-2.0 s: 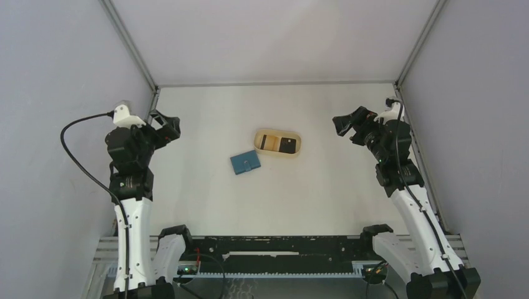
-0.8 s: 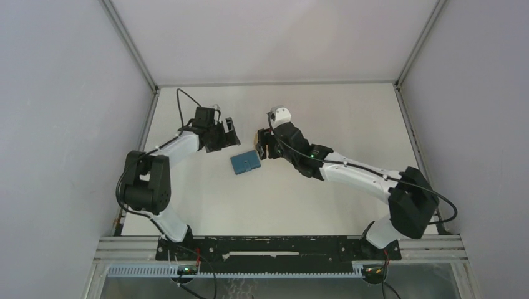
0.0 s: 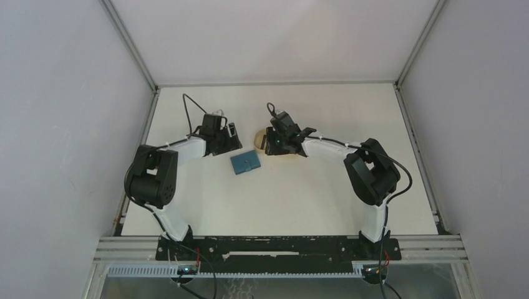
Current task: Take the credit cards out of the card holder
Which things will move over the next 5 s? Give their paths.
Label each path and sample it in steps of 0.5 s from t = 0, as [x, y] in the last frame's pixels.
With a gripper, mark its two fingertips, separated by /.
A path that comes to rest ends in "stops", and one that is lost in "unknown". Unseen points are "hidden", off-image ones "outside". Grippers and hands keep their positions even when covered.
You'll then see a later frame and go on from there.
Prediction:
blue card holder: [246, 162] [248, 164] [248, 165] [247, 165] [248, 166] [248, 166] [250, 157] [261, 165] [266, 172] stops
robot's left gripper: [227, 151]/[241, 146] [235, 159]/[249, 155] [228, 168]/[242, 163] [225, 167]/[239, 162] [226, 165]/[239, 160] [229, 163]/[242, 158] [240, 166]/[252, 162] [230, 178]/[244, 170] [252, 179]/[258, 169] [260, 177]/[262, 167] [263, 173]/[263, 173]
robot's right gripper: [266, 152]/[273, 152] [262, 146]/[270, 145] [247, 162]/[258, 156] [249, 165]/[258, 159] [250, 164]/[250, 164] [252, 165]/[252, 165] [251, 150]/[251, 150] [262, 153]/[262, 153] [265, 165]/[265, 165] [265, 166]/[265, 166] [271, 170]/[271, 170]

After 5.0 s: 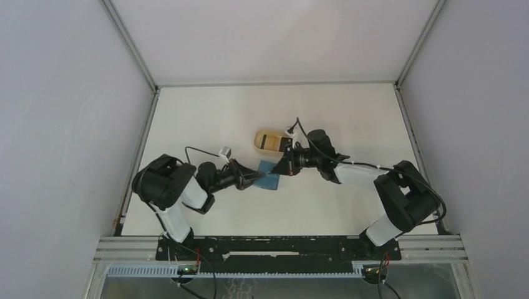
robot's right gripper: [272, 170]/[272, 170] [287, 157]/[287, 157] [264, 178]/[273, 171] [265, 178]/[273, 172] [266, 175]/[268, 174] [279, 164]/[279, 164] [278, 161]/[283, 158] [267, 174]/[272, 169] [266, 176]/[269, 173] [267, 175]/[267, 175] [268, 164]/[268, 164]

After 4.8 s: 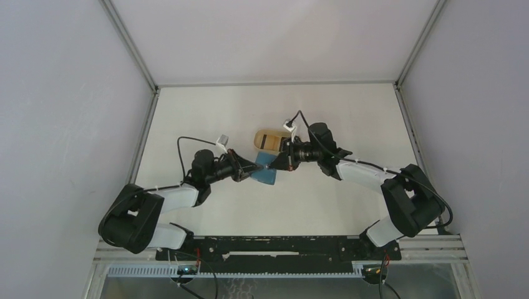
blue card holder: [264, 168] [256, 167] [250, 160] [249, 157] [249, 157] [254, 161] [264, 170] [282, 183] [293, 179] [299, 176] [297, 176]
robot's left gripper: [261, 166]/[261, 166] [250, 166]/[250, 166] [246, 157]/[246, 157] [245, 156]/[245, 156] [244, 156]/[244, 156] [244, 156]/[244, 156] [241, 172]/[251, 161] [242, 183]/[255, 174] [248, 176]/[262, 169] [260, 173]/[273, 167] [275, 170]/[281, 167]
robot's right gripper: [267, 167]/[267, 167] [269, 159]/[269, 159] [252, 164]/[263, 156] [255, 161]/[268, 156] [259, 157]/[266, 155] [260, 156]/[260, 156] [275, 169]/[275, 169] [289, 171]/[289, 171] [318, 178]/[318, 178] [320, 185]/[320, 185] [316, 185]/[316, 185]

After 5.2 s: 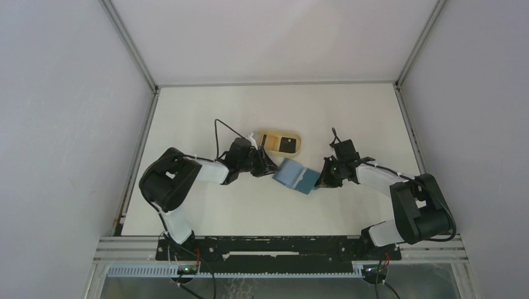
blue card holder: [297, 176] [295, 175] [296, 176] [299, 177] [299, 175] [293, 175] [287, 177] [284, 177] stops
robot's left gripper: [276, 171]/[280, 169] [274, 171]/[281, 167] [274, 170]/[280, 167] [281, 171]/[285, 169] [287, 170]/[287, 170] [279, 170]/[279, 170] [269, 172]/[269, 172] [265, 173]/[265, 173] [265, 173]/[265, 173] [268, 170]/[271, 169] [268, 173]/[271, 172]
robot's right gripper: [316, 185]/[316, 185] [314, 185]/[314, 185] [318, 184]/[318, 184] [318, 184]/[318, 184] [317, 184]/[320, 184] [300, 180]/[315, 186] [291, 177]/[306, 182] [295, 182]/[309, 187] [296, 182]/[301, 183] [296, 182]/[296, 182] [295, 183]/[295, 183]

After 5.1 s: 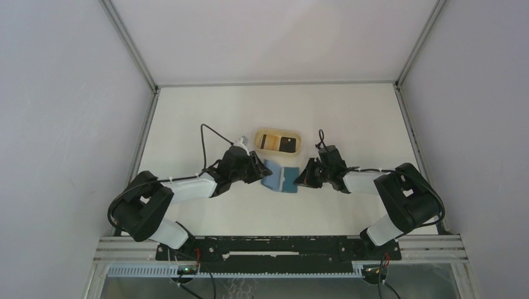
robot's left gripper: [265, 174]/[271, 172] [262, 174]/[266, 172] [261, 174]/[262, 173] [260, 171]/[261, 171] [262, 172]/[262, 172] [259, 173]/[259, 173] [256, 172]/[256, 172] [256, 172]/[256, 172] [254, 174]/[254, 174] [253, 176]/[253, 176] [252, 178]/[252, 178]
robot's right gripper: [295, 183]/[295, 183] [295, 183]/[295, 183] [294, 183]/[294, 183] [293, 184]/[293, 184] [293, 184]/[293, 184] [283, 174]/[300, 178] [265, 177]/[284, 176] [258, 181]/[274, 179] [259, 181]/[271, 179] [262, 182]/[282, 177] [264, 167]/[284, 162]

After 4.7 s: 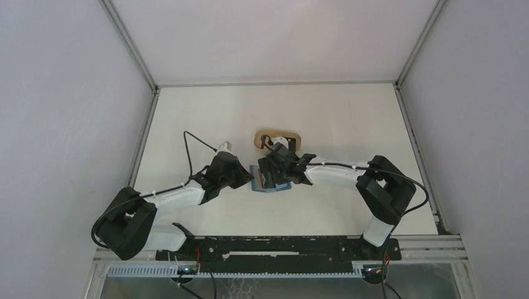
black credit card: [266, 178] [266, 180] [268, 178] [269, 175] [269, 172] [270, 172] [272, 171] [275, 171] [284, 170] [291, 135] [292, 134]
robot's right gripper: [265, 181]/[285, 176] [262, 165]/[280, 162] [263, 179]/[277, 181] [264, 180]/[273, 183] [262, 175]/[269, 178] [264, 174]/[269, 176] [271, 172]/[274, 174] [274, 173]/[277, 174] [285, 176]/[285, 176] [293, 134]/[293, 134] [292, 140]/[292, 140]

